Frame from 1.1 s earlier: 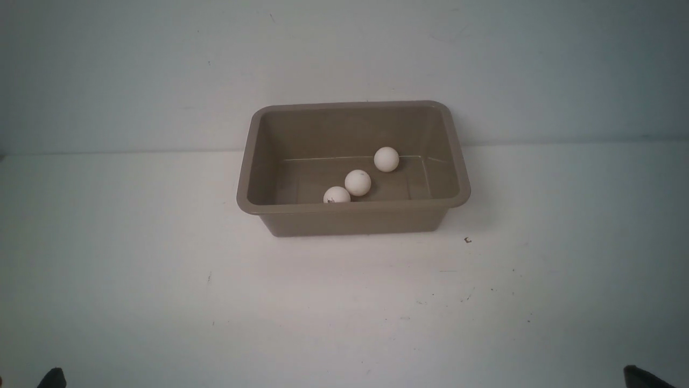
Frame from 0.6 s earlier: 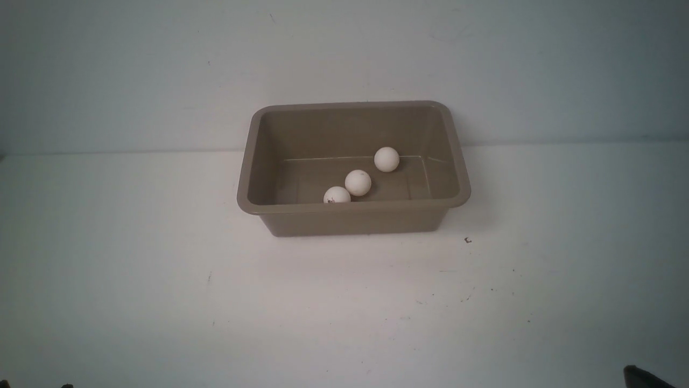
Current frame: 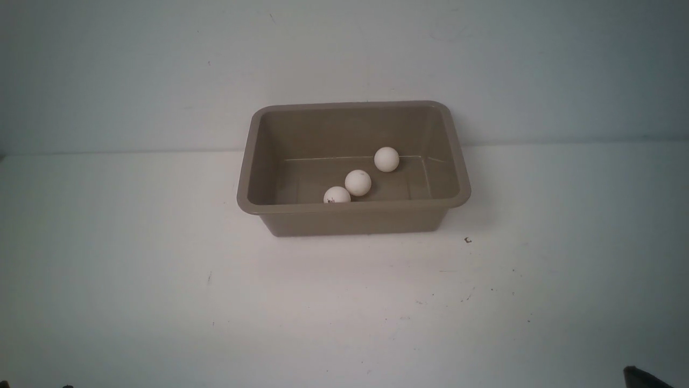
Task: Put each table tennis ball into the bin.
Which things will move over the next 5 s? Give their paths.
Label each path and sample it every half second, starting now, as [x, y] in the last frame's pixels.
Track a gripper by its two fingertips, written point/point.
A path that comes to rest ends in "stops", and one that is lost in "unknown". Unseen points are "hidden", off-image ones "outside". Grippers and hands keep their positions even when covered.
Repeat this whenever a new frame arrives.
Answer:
robot's right gripper: [636, 374]/outside [636, 374]/outside [663, 361]/outside outside outside outside stops

